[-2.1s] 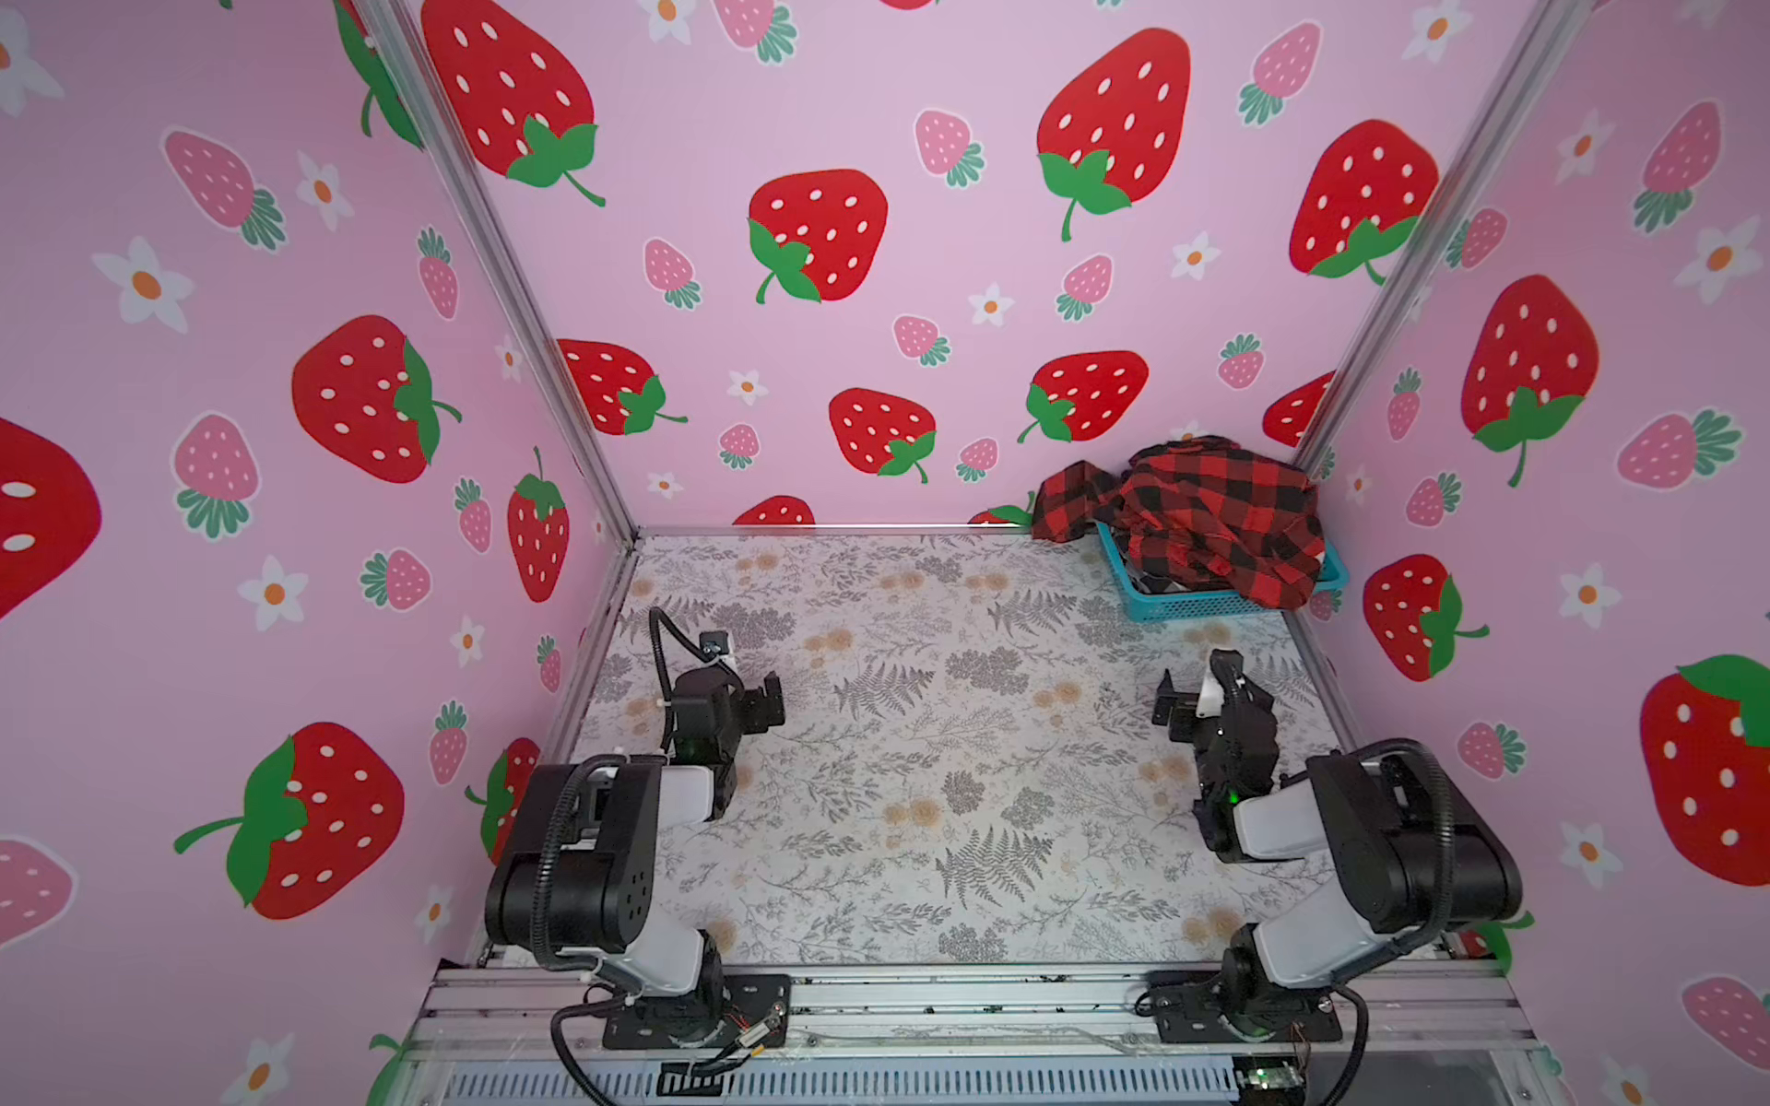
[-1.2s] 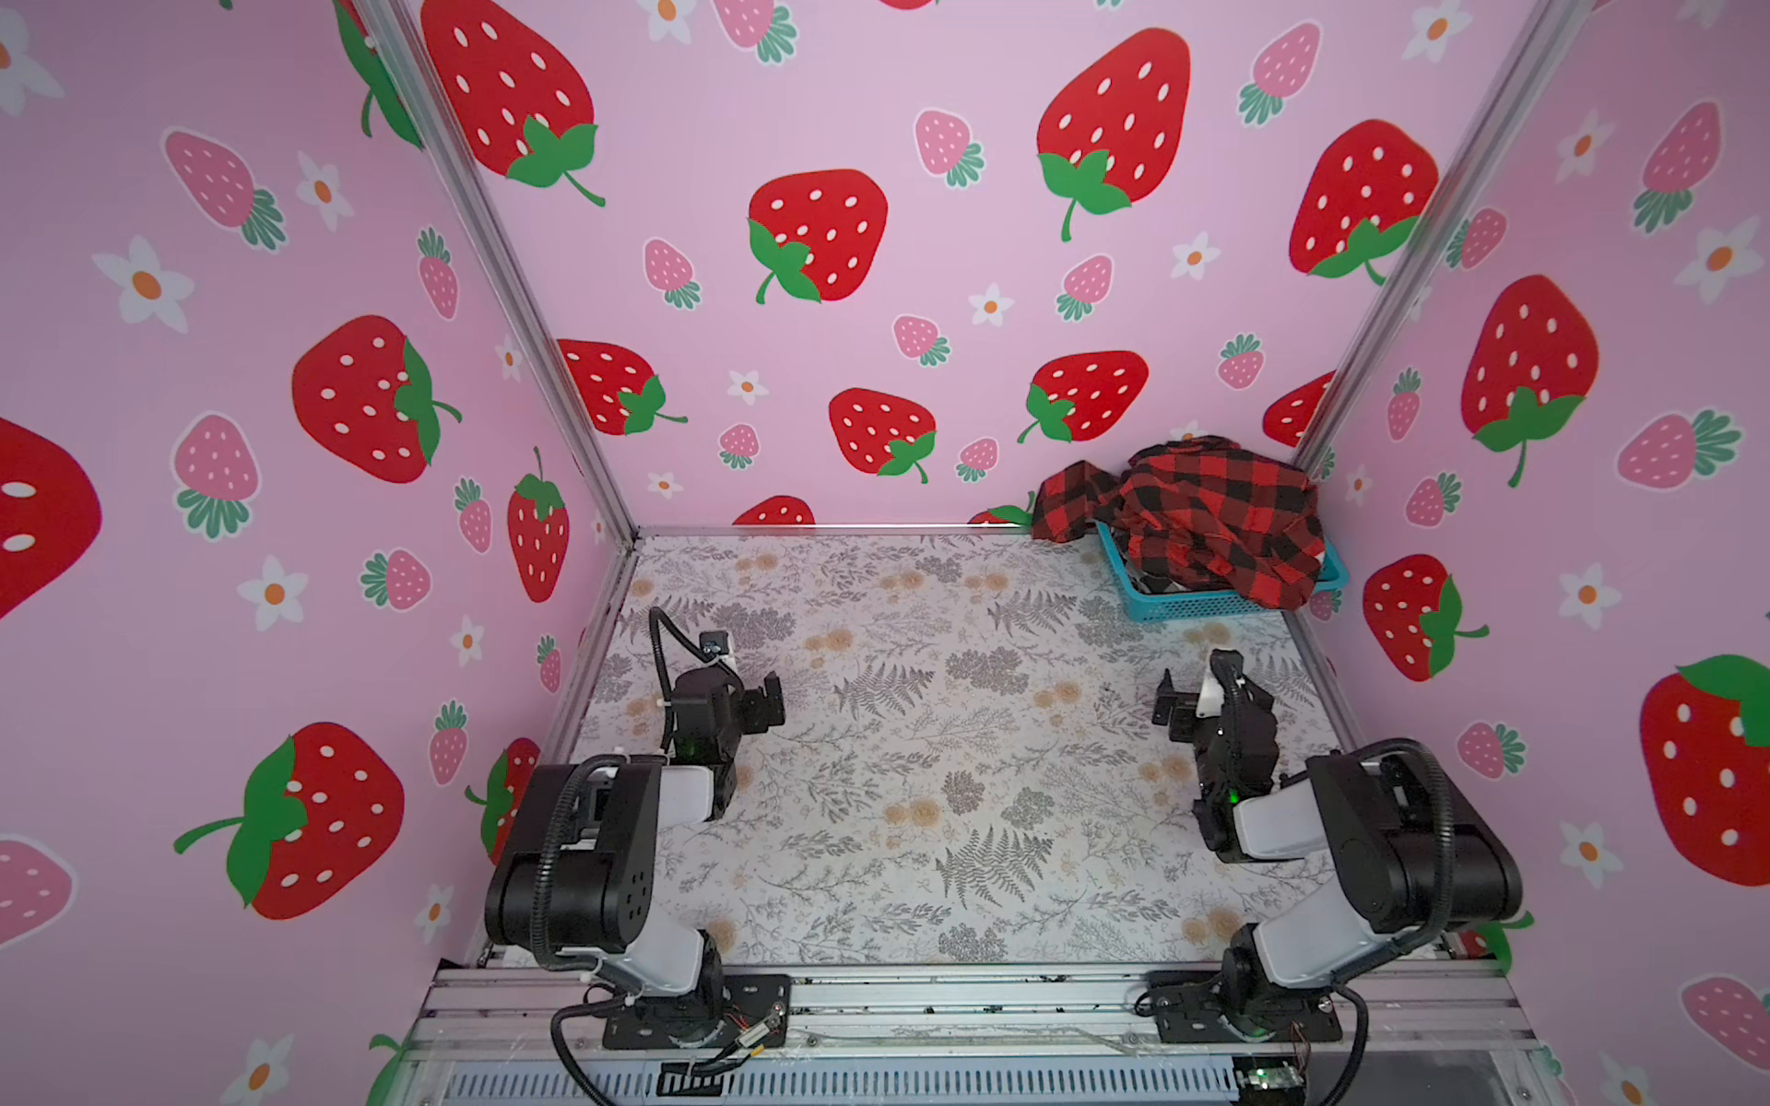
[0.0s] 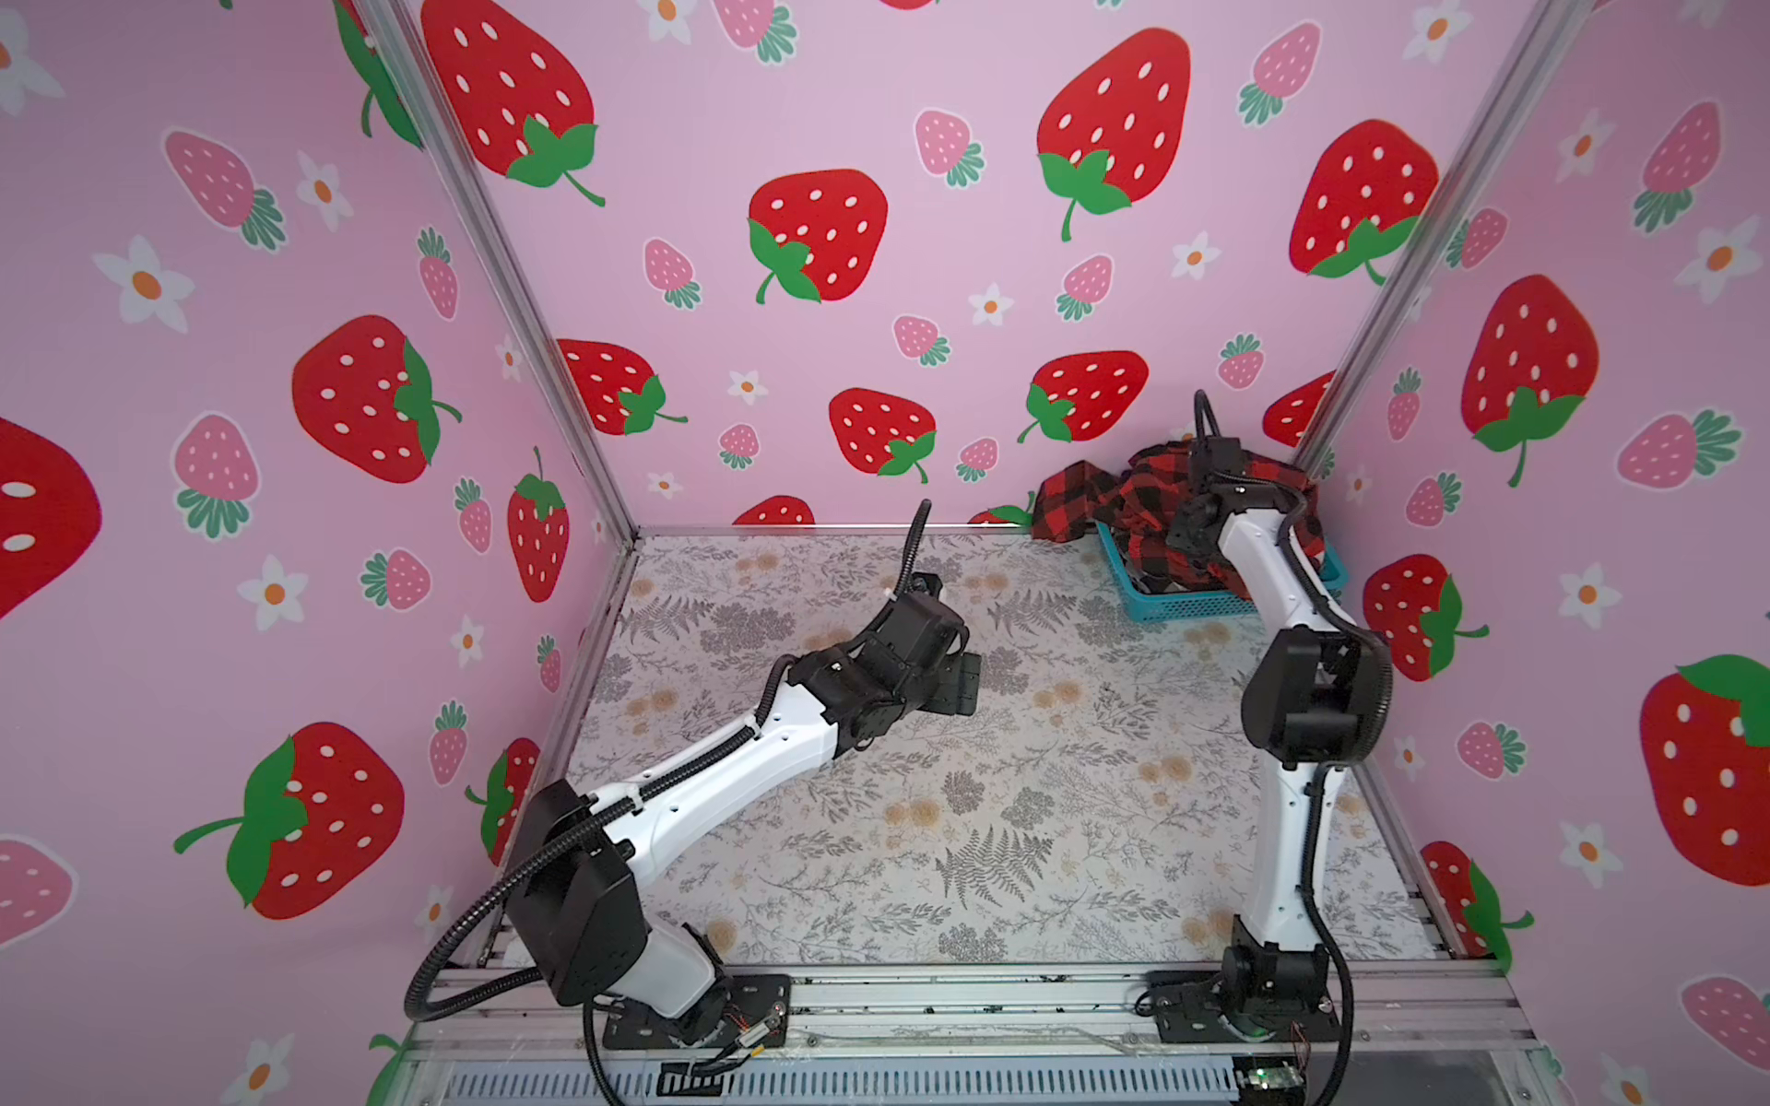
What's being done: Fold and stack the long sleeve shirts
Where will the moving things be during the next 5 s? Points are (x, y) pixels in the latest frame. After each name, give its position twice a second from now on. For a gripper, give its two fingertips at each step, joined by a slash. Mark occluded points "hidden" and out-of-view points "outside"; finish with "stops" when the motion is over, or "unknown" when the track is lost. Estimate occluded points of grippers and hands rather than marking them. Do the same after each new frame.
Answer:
red and black plaid shirt: (1200, 517) (1102, 552) (952, 666) (946, 758) (938, 753) (976, 711) (1000, 678) (994, 669) (966, 631) (924, 579) (942, 647)
robot's left gripper: (907, 661)/(971, 671) (867, 634)/(922, 624) (796, 648)/(853, 625) (793, 742)/(846, 708) (784, 803)/(834, 755) (819, 756)/(865, 711) (874, 753)/(935, 734) (909, 682)/(960, 674) (824, 604)/(825, 604) (672, 505)/(672, 505) (828, 751)/(828, 751)
robot's right gripper: (1194, 536)/(1219, 544) (1106, 474)/(1107, 474) (1021, 669)/(1022, 669) (1046, 709)/(1110, 712) (1017, 820)/(1058, 824) (1033, 602)/(1034, 602) (1016, 571)/(1017, 572) (1031, 537)/(1031, 537) (1015, 519)/(1016, 519) (958, 449)/(959, 449) (1051, 775)/(1052, 775)

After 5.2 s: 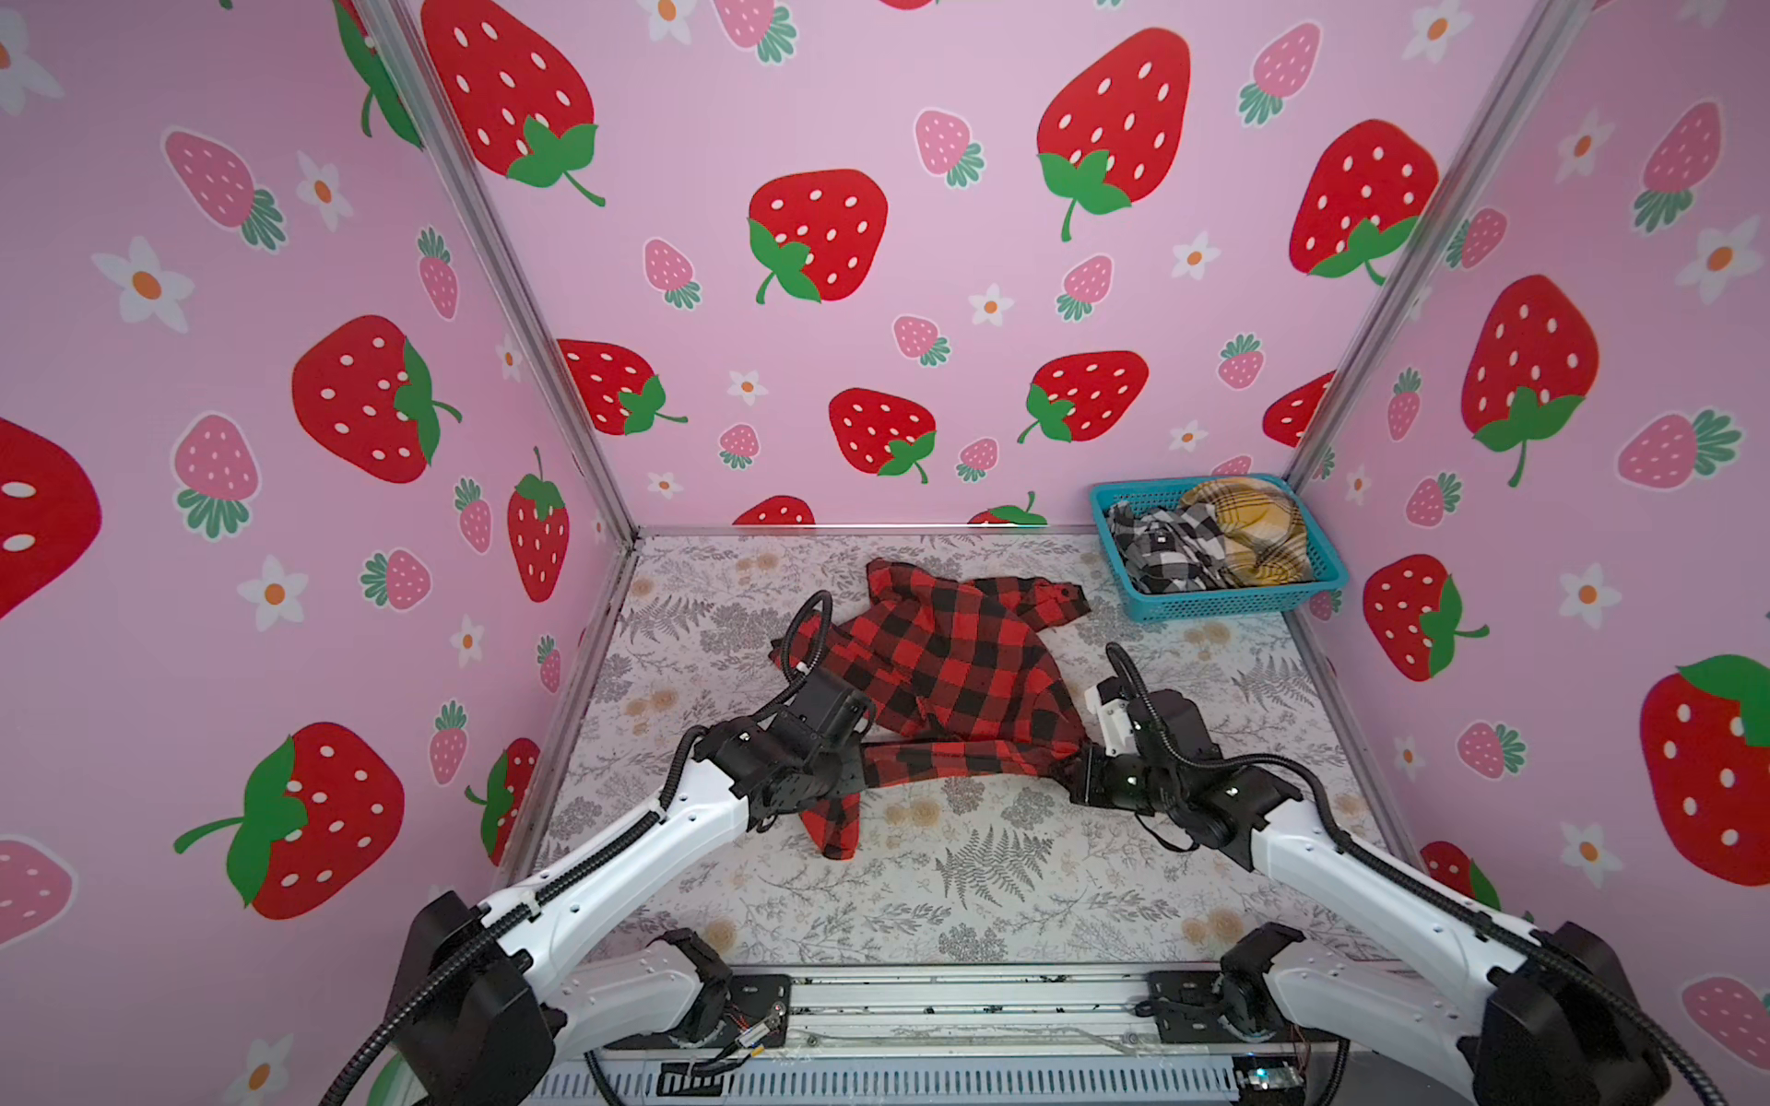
red and black plaid shirt: (949, 675) (968, 679) (975, 677) (973, 675) (973, 675) (978, 664) (970, 581) (951, 564) (945, 667) (930, 648) (924, 679)
robot's left gripper: (835, 765)/(835, 765) (999, 566)/(1032, 566) (783, 632)/(832, 608) (790, 642)/(830, 613) (811, 643)/(840, 624) (819, 616)/(819, 616) (736, 445)/(736, 445) (703, 540)/(703, 540) (763, 797)/(763, 797) (673, 414)/(673, 414) (723, 707)/(723, 707)
robot's right gripper: (1056, 772)/(1057, 772) (1086, 778)/(1087, 778) (1095, 773)/(1147, 790) (1053, 796)/(1084, 799) (1061, 791)/(1077, 793) (1075, 775)/(1076, 775) (1129, 479)/(1129, 479) (1126, 530)/(1126, 530) (1120, 775)/(1120, 775) (1094, 387)/(1095, 387) (1090, 646)/(1090, 646)

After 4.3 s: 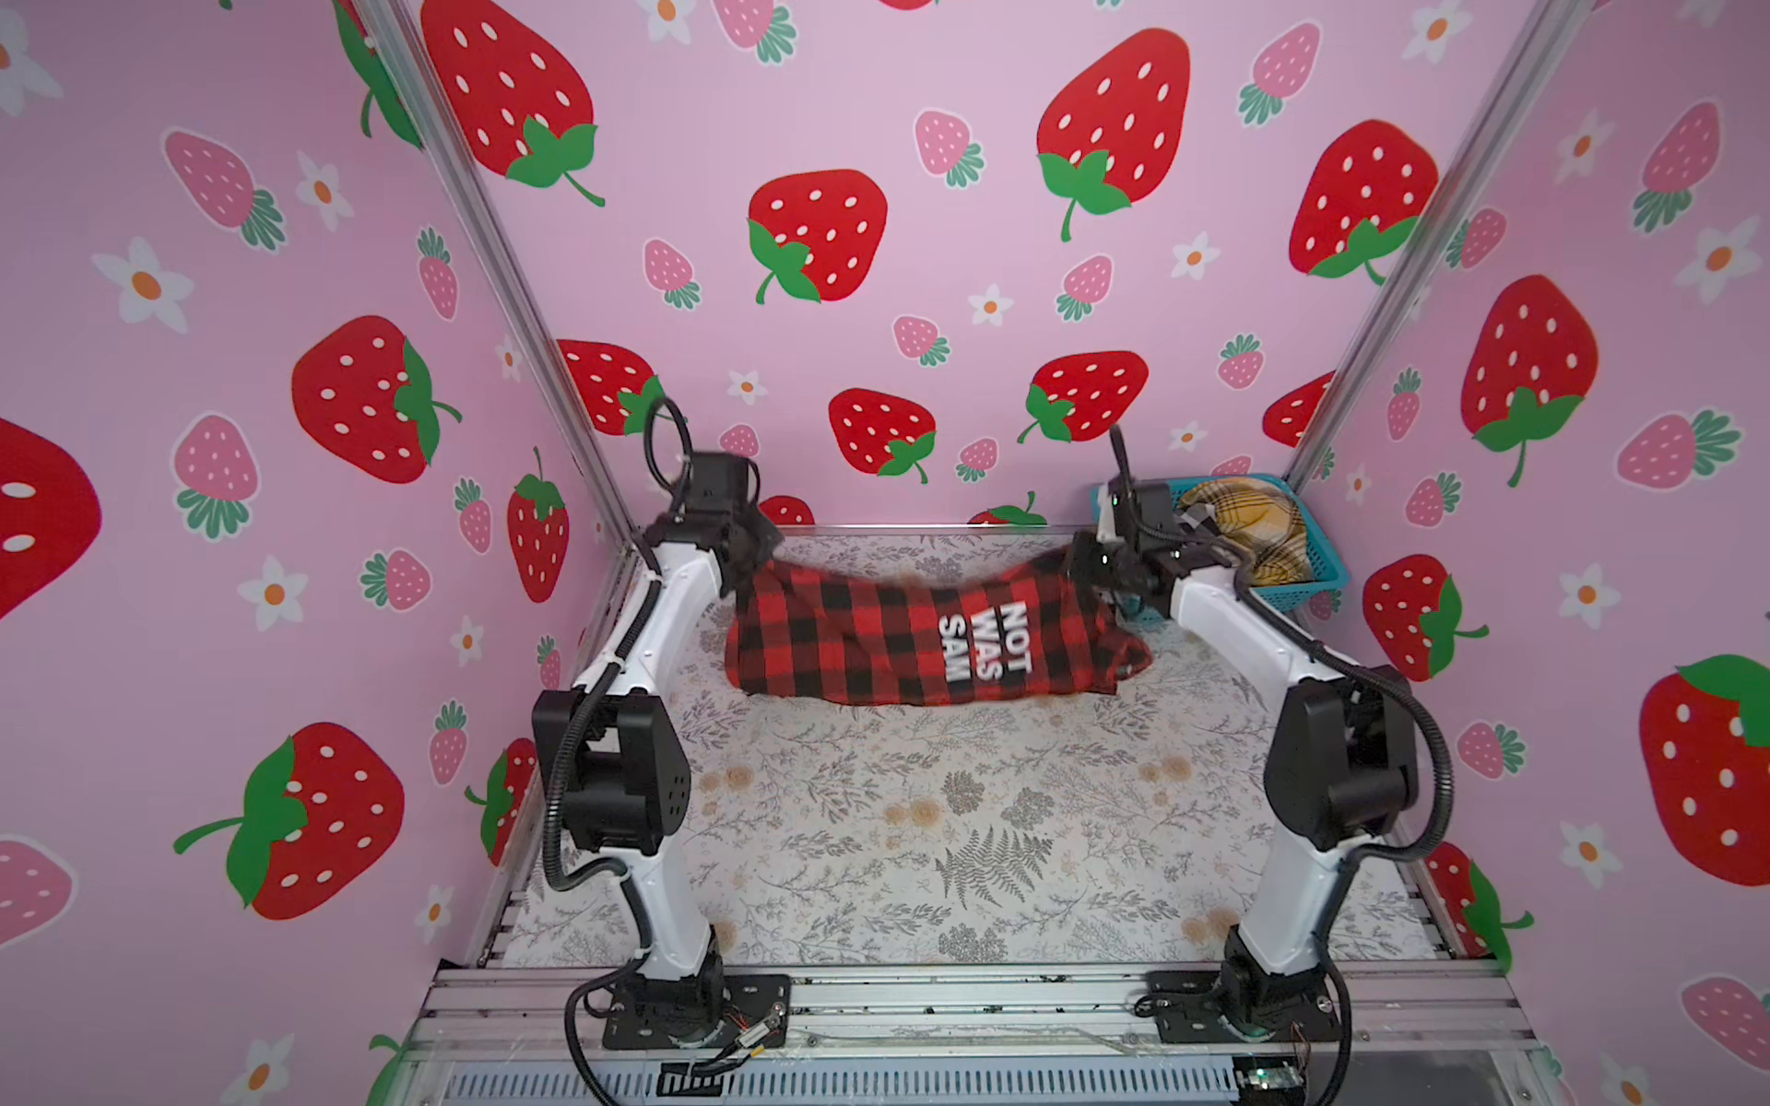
red and black plaid shirt: (932, 636) (927, 666) (921, 697) stops
robot's left gripper: (753, 547)/(753, 547) (683, 541)/(683, 541) (739, 812)/(739, 812) (741, 780)/(741, 780) (750, 750)/(750, 750) (727, 739)/(758, 717) (807, 718)/(834, 698) (879, 599)/(907, 585) (882, 614)/(885, 613) (910, 535)/(910, 535) (912, 584)/(912, 584)
robot's right gripper: (1072, 553)/(1072, 553) (1105, 471)/(1105, 471) (1109, 757)/(1109, 757) (1111, 740)/(1111, 740) (1092, 728)/(1092, 728) (1073, 716)/(1107, 730) (1052, 672)/(1082, 681) (1051, 725)/(1077, 732) (1049, 723)/(1075, 731) (1050, 665)/(1076, 674) (1041, 641)/(1076, 658)

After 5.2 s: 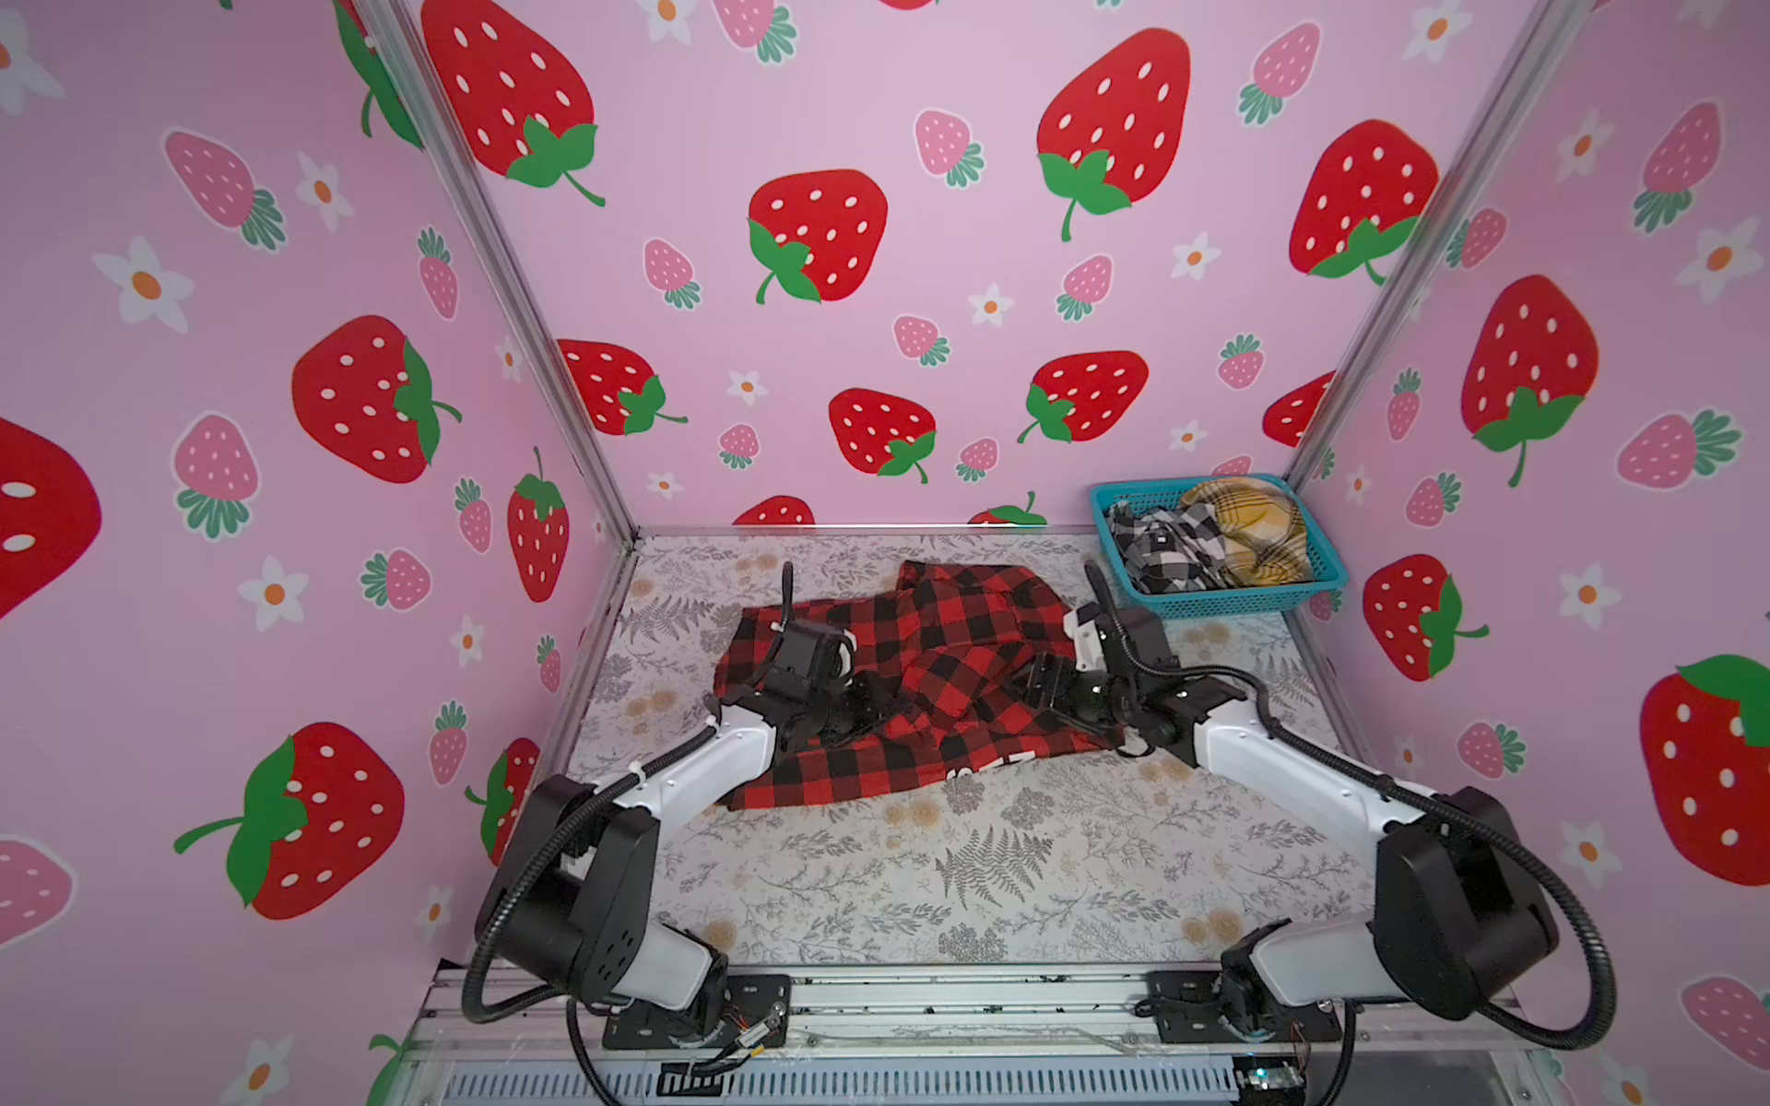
robot's left gripper: (892, 705)/(892, 705) (820, 776)/(864, 743) (848, 730)/(893, 693) (854, 741)/(898, 708) (874, 731)/(875, 730) (824, 730)/(827, 728) (805, 727)/(807, 725) (765, 733)/(767, 731) (750, 770)/(752, 769) (732, 740)/(736, 736) (699, 747)/(732, 716)
robot's right gripper: (1003, 680)/(1038, 702) (969, 710)/(1002, 730) (973, 712)/(1005, 731) (977, 712)/(1009, 730) (987, 702)/(1023, 724) (1011, 673)/(1045, 712) (1030, 696)/(1053, 730) (1040, 715)/(1041, 716) (1024, 743)/(1024, 744) (1010, 737)/(1019, 750) (1018, 709)/(1048, 732)

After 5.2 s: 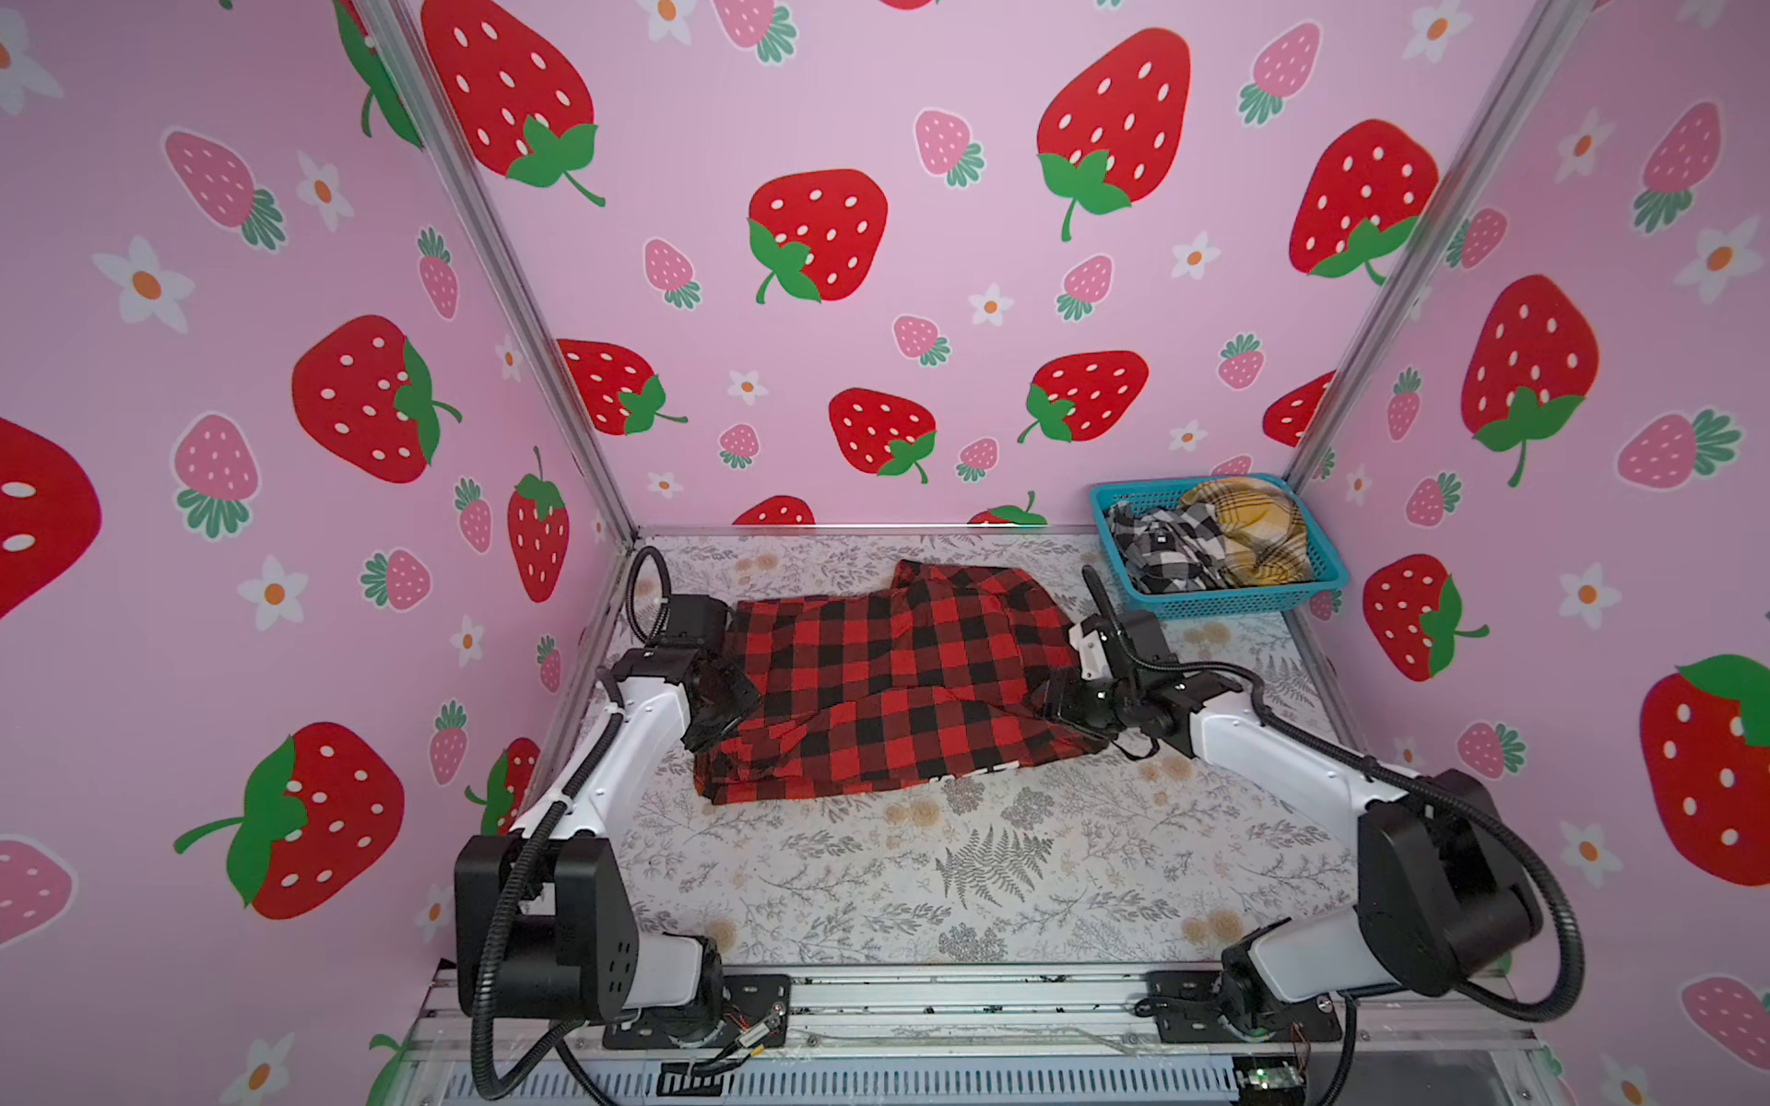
red and black plaid shirt: (907, 688) (908, 694) (917, 723) (926, 733) stops
robot's left gripper: (717, 728)/(745, 704) (773, 756)/(778, 753) (779, 794)/(779, 794) (757, 601)/(786, 583) (754, 635)/(780, 619) (773, 639)/(774, 638) (764, 669)/(765, 669) (768, 680)/(768, 680) (764, 684)/(765, 684) (765, 690)/(766, 690) (754, 634)/(754, 634)
robot's right gripper: (1024, 699)/(1048, 712) (1025, 717)/(1040, 722) (1057, 781)/(1073, 789) (1036, 628)/(1066, 639) (1043, 680)/(1073, 691) (1054, 658)/(1086, 671) (1055, 608)/(1089, 620) (1045, 616)/(1072, 621) (1036, 620)/(1061, 623) (1047, 626)/(1049, 626) (1055, 619)/(1055, 619)

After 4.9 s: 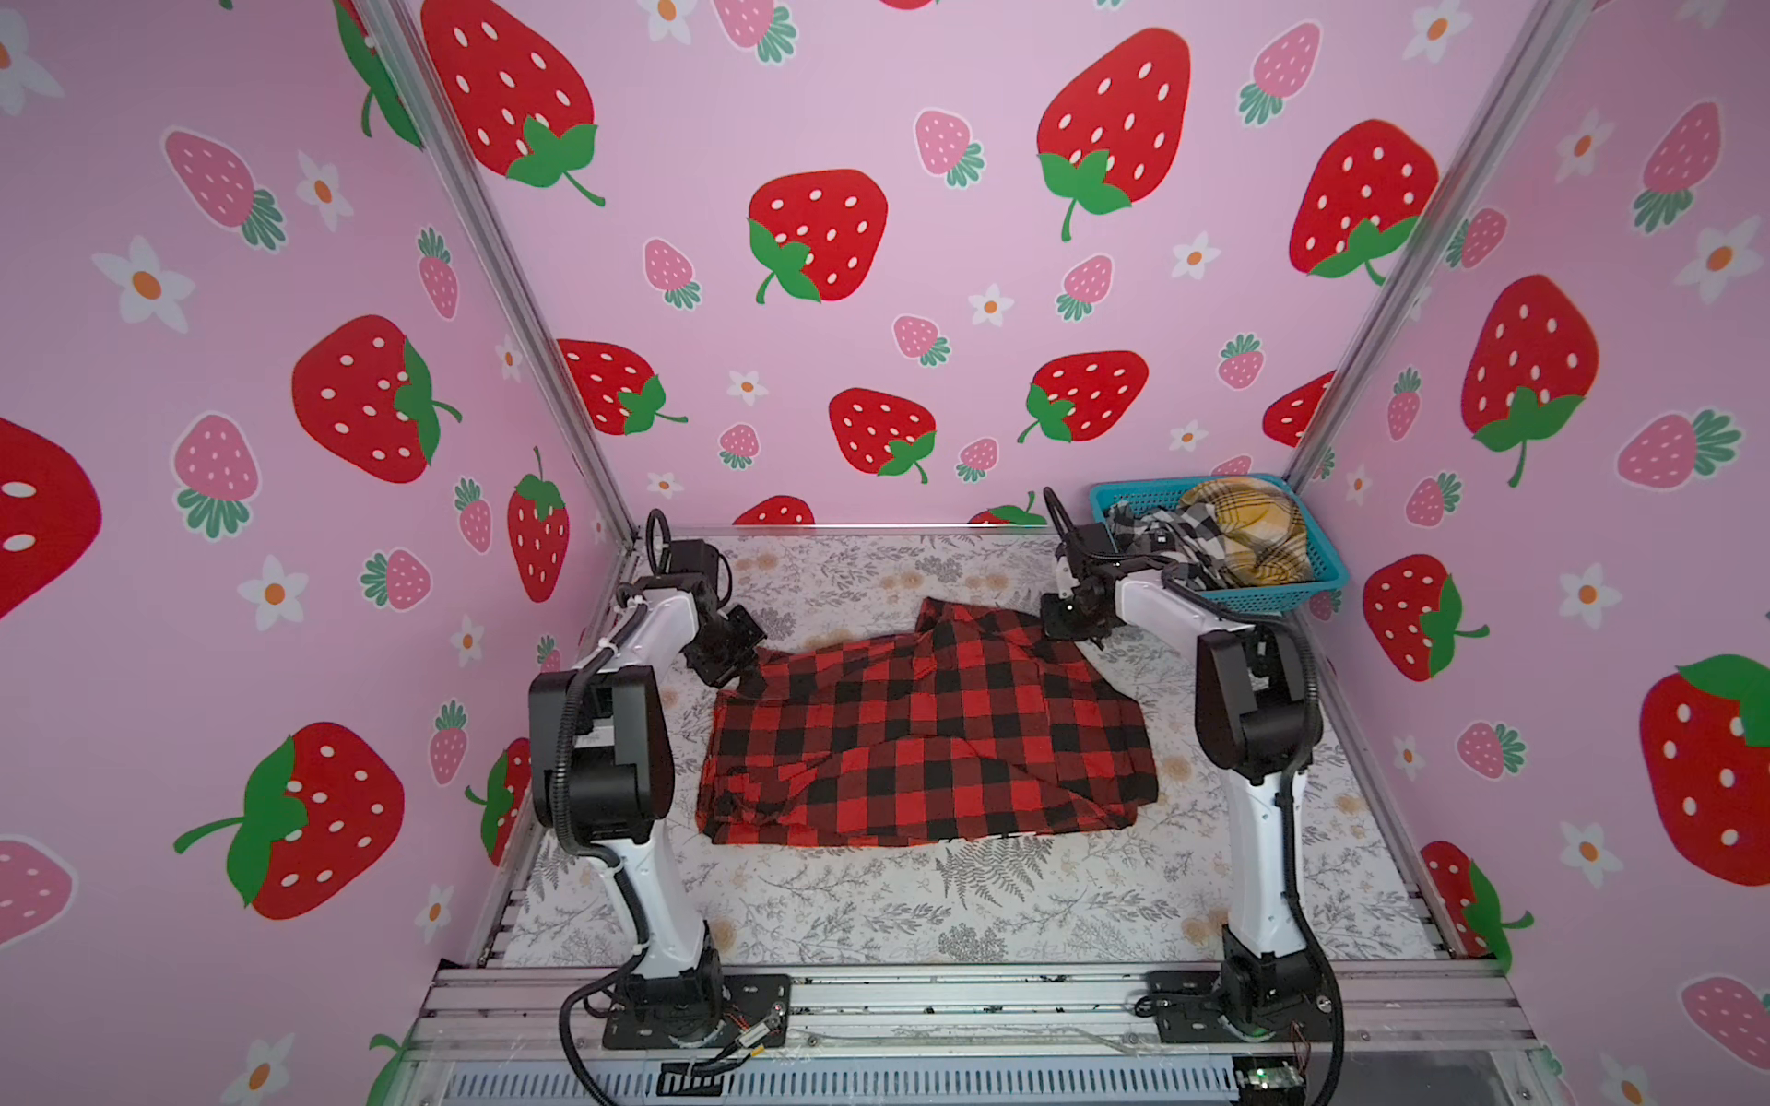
robot's left gripper: (756, 662)/(757, 662) (738, 634)/(738, 633) (729, 726)/(730, 726) (727, 715)/(728, 714) (739, 777)/(739, 777) (726, 717)/(747, 695) (775, 724)/(775, 724) (776, 738)/(776, 738) (778, 749)/(778, 749) (774, 750)/(788, 740) (870, 690)/(895, 676)
robot's right gripper: (1049, 629)/(1049, 629) (1070, 623)/(1070, 623) (1087, 723)/(1087, 723) (1083, 688)/(1083, 688) (1083, 708)/(1083, 708) (1048, 621)/(1088, 634) (929, 634)/(969, 634) (934, 649)/(935, 649) (918, 668)/(918, 668) (933, 766)/(969, 756) (987, 705)/(1007, 707)

